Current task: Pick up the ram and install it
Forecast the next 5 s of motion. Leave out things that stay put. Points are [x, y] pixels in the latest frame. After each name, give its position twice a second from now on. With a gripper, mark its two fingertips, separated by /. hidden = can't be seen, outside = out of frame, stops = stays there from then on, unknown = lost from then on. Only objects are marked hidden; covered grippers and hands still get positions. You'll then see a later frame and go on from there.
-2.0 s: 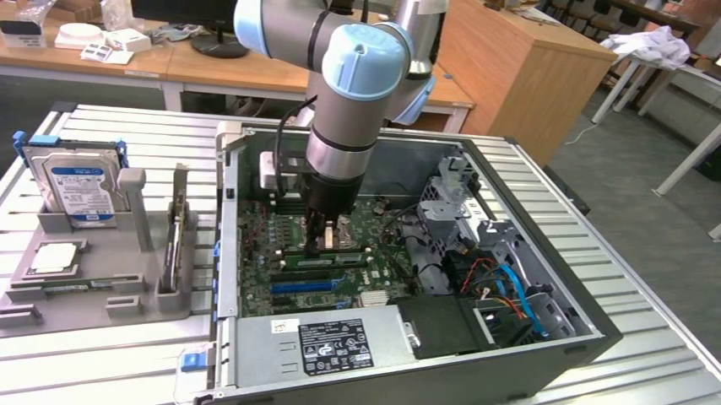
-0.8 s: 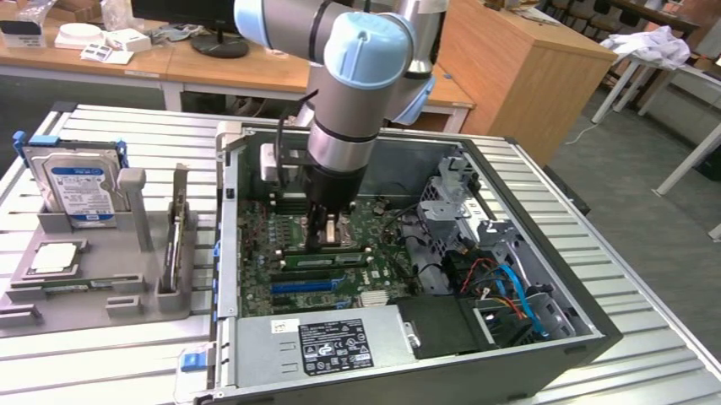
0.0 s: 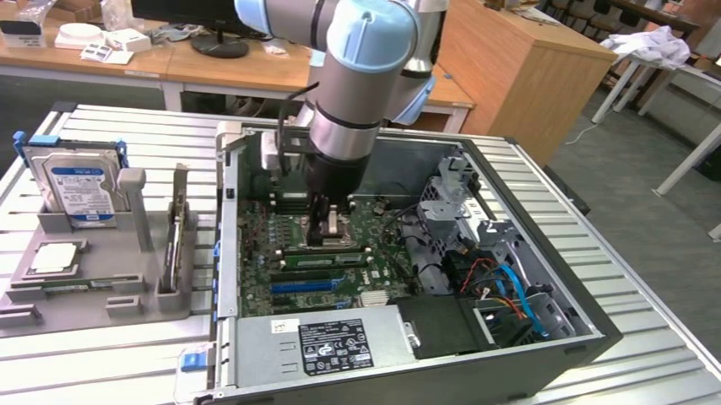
black robot gripper: [314, 245]/[314, 241] [315, 242]/[315, 237] [315, 239]/[315, 234] [316, 236]/[316, 231] [317, 233]/[317, 229] [318, 232]/[318, 227] [318, 231]/[318, 226] [319, 230]/[319, 225] [322, 230]/[322, 225] [327, 230]/[327, 225] [334, 230]/[334, 225]

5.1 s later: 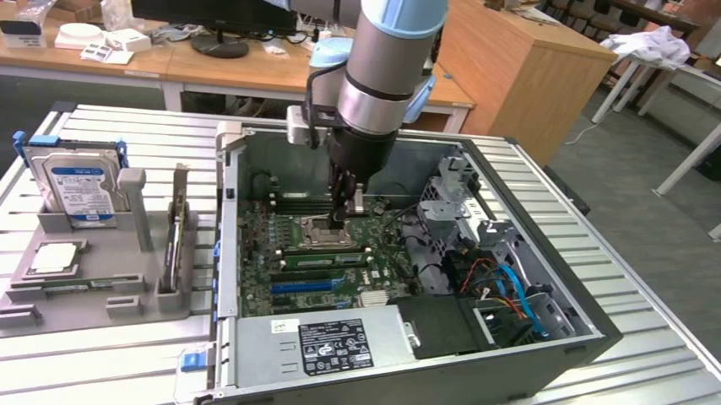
black robot gripper: [336, 230]/[336, 225] [341, 230]/[341, 225] [344, 230]/[344, 225] [344, 229]/[344, 224] [344, 225]/[344, 221] [345, 222]/[345, 217] [347, 218]/[347, 213] [348, 214]/[348, 210] stops

